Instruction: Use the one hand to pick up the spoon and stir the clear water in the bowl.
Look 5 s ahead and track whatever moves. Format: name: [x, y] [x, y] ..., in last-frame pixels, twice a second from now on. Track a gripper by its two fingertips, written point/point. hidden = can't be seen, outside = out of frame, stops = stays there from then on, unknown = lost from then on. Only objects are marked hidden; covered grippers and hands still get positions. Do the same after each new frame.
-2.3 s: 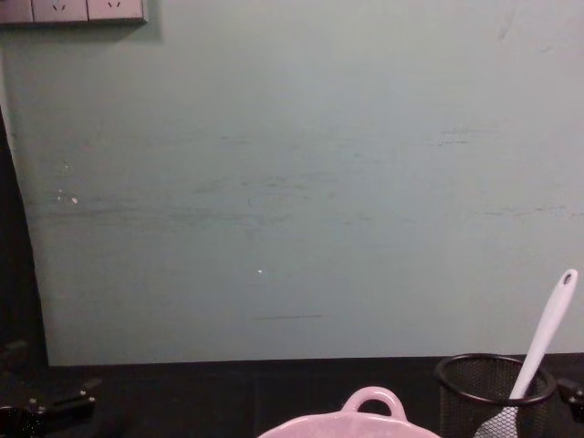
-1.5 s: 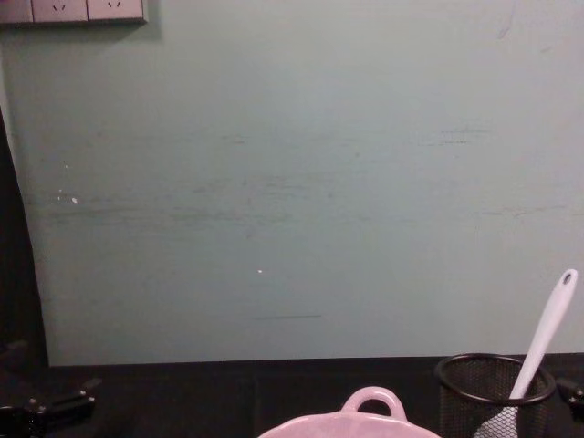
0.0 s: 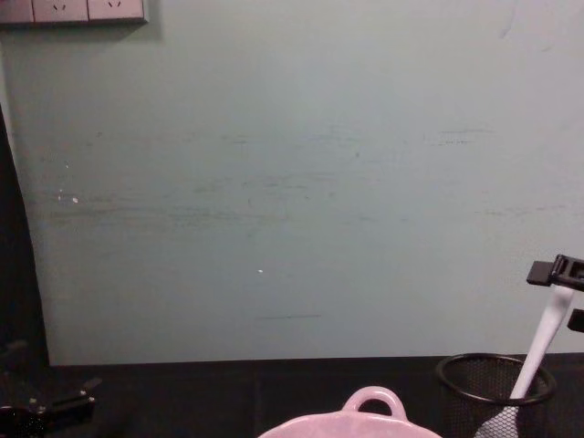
white spatula: [529, 367] [529, 367] [529, 367] [529, 367] [529, 361] [528, 334] [527, 307] [499, 256] [425, 196] [350, 245] [335, 303]
robot's right gripper: [534, 274]/[573, 316] [516, 284]/[557, 322] [514, 281]/[553, 318] [518, 286]/[549, 315] [529, 295]/[542, 307] [536, 299]/[541, 304] [542, 252]/[548, 256] [516, 143]/[523, 146] [411, 94]/[417, 95] [327, 156]/[333, 155] [302, 227]/[309, 225]

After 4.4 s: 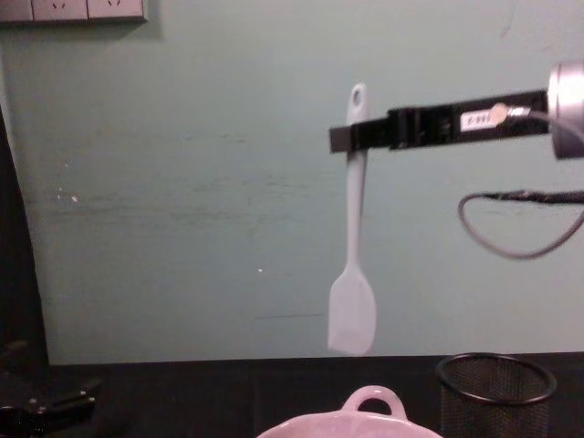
white spatula: [353, 234] [338, 291] [323, 349] [324, 351] [329, 350] [318, 353] [295, 360] [296, 355] [341, 354] [345, 359] [314, 356]
robot's right gripper: [338, 140]/[345, 139] [306, 215]/[312, 213] [300, 267]/[306, 264] [301, 271]/[307, 268] [307, 273]/[313, 269] [293, 284]/[299, 278] [269, 303]/[275, 296] [258, 290]/[265, 284] [316, 281]/[322, 276] [315, 299]/[322, 293] [244, 305]/[251, 299]

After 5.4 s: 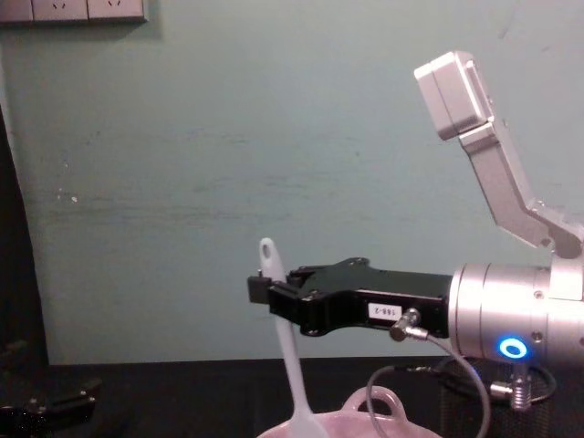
white spatula: [289, 353] [327, 354] [360, 357] [339, 364] [331, 372] [356, 366] [330, 355] [292, 354] [330, 351] [360, 353] [300, 356]
robot's right gripper: [255, 287]/[263, 282] [318, 278]/[325, 273] [327, 295]/[334, 289] [306, 305]/[313, 299] [293, 329]/[301, 323] [331, 336]/[338, 328] [308, 288]/[316, 282] [260, 298]/[268, 293] [303, 280]/[310, 275] [347, 288]/[354, 282] [270, 304]/[278, 297]

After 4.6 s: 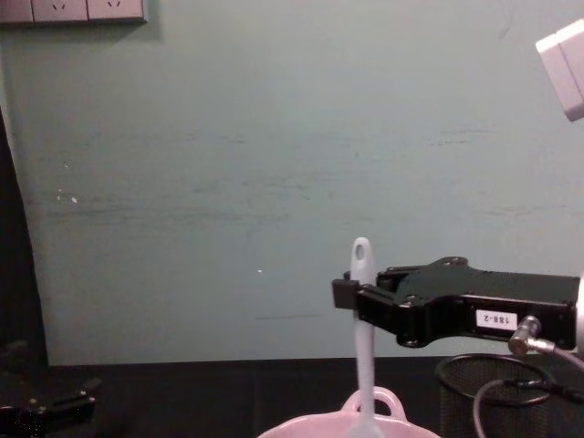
white spatula: [364, 354] [284, 357] [314, 352] [311, 356] [310, 358] [318, 352] [346, 352] [379, 358] [316, 362] [283, 355] [321, 349]
robot's right gripper: [341, 291]/[348, 285] [259, 298]/[267, 292] [283, 286]/[291, 281] [335, 290]/[342, 284] [262, 306]/[270, 299] [255, 287]/[263, 282] [325, 272]/[332, 268] [349, 296]/[356, 290] [295, 308]/[303, 302] [245, 291]/[253, 286] [291, 280]/[299, 276]

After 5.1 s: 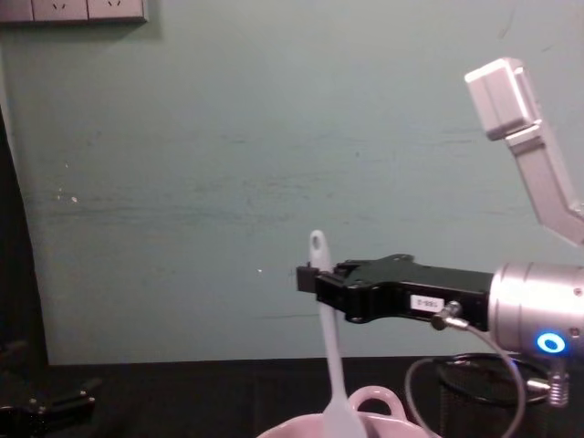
white spatula: [332, 348] [369, 350] [307, 363] [286, 356] [346, 337] [425, 281] [495, 266] [516, 304] [514, 346] [524, 360] [527, 362]
robot's right gripper: [301, 277]/[309, 273] [340, 281]/[348, 276] [280, 306]/[288, 301] [256, 292]/[264, 288] [312, 268]/[319, 265] [385, 182]/[394, 182] [521, 154]/[530, 157] [524, 202]/[533, 205] [526, 257]/[535, 261] [530, 286]/[539, 290] [532, 290]/[541, 294]

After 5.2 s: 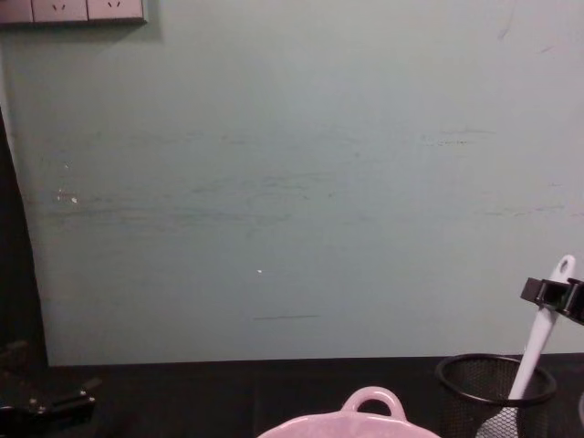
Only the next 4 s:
white spatula: [527, 362] [532, 364] [536, 366] stops
robot's right gripper: [530, 290]/[541, 294] [512, 281]/[551, 298] [502, 277]/[563, 303] [529, 315]/outside [560, 330]/outside outside outside stops

